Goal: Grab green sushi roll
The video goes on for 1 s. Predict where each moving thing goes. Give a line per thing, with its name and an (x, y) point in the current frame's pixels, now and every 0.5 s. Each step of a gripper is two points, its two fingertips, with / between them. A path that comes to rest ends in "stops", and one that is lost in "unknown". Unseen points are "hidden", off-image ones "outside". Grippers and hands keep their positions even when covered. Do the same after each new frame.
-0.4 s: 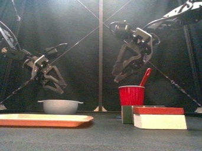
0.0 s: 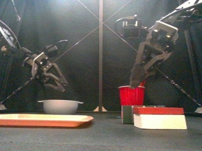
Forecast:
right gripper: (132, 88)/(133, 87) (147, 103)/(145, 102) (149, 113)/(146, 110)

